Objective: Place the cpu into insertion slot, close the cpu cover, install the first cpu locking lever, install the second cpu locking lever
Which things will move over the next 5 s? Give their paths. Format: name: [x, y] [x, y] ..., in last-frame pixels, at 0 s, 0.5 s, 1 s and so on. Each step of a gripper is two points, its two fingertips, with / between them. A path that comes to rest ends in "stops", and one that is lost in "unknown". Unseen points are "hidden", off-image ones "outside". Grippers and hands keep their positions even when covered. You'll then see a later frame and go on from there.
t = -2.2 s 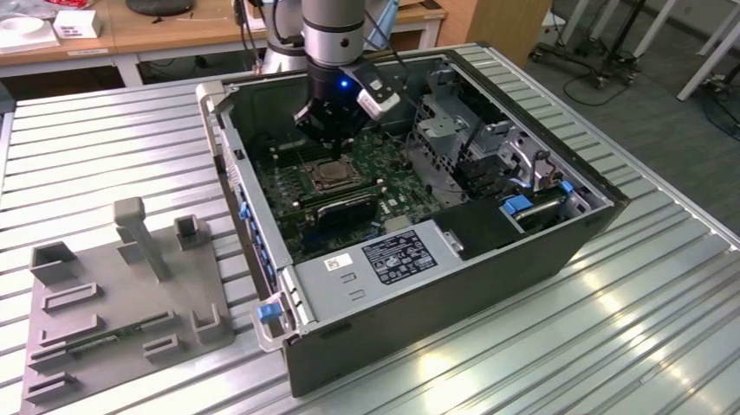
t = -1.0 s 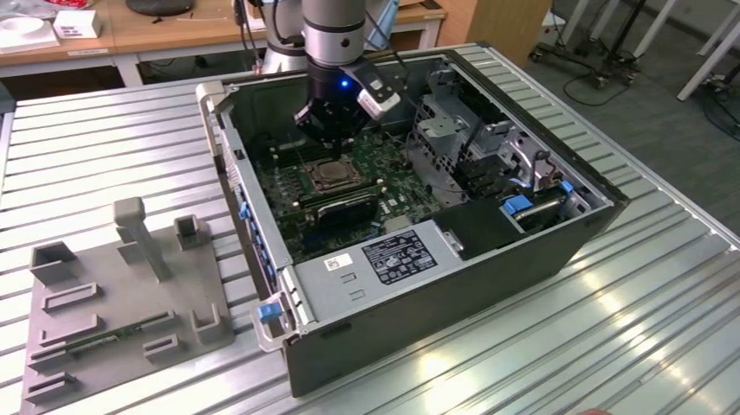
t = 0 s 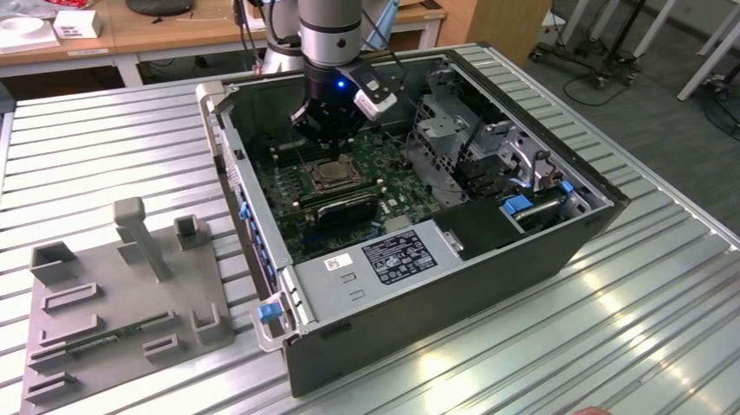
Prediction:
gripper: [334, 160]/[334, 160] [334, 160]/[334, 160] [334, 160]/[334, 160] [331, 161]/[331, 161] [326, 162]/[326, 162] [320, 164]/[320, 164] [316, 165]/[315, 165] [315, 165]/[315, 165] [315, 163]/[315, 163] [315, 159]/[315, 159] [315, 157]/[315, 157]

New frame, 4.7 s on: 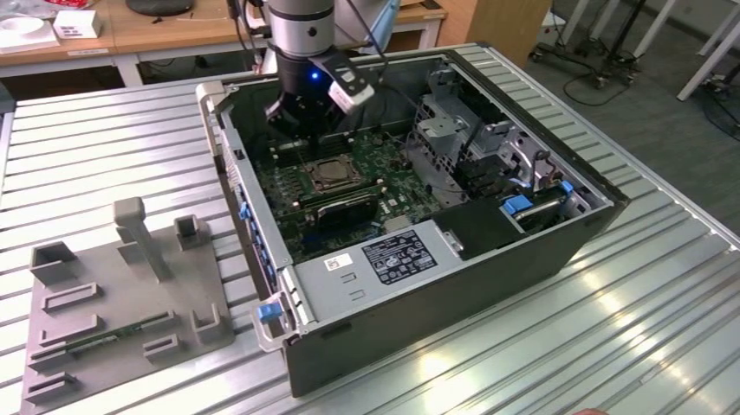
gripper: [315, 158]/[315, 158] [315, 156]/[315, 156] [313, 157]/[313, 157] [306, 159]/[306, 159] [300, 161]/[300, 161] [298, 159]/[298, 159] [295, 159]/[295, 159] [292, 157]/[292, 157] [289, 155]/[289, 155] stops

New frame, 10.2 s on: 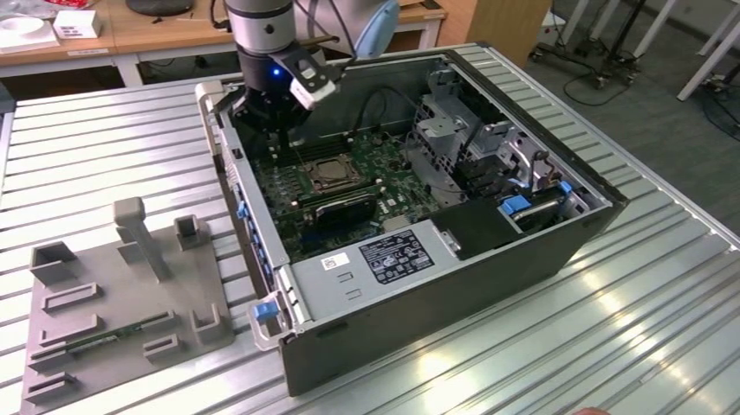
metal cpu locking lever: [297, 154] [297, 154] [297, 154] [299, 153] [301, 152] [303, 151] [307, 151] [311, 150] [316, 150] stops
gripper: [287, 150]/[287, 150] [286, 147]/[286, 147] [286, 147]/[286, 147] [290, 147]/[290, 147] [296, 146]/[296, 146] [301, 146]/[301, 146] [305, 145]/[305, 145] [309, 145]/[309, 145] stops

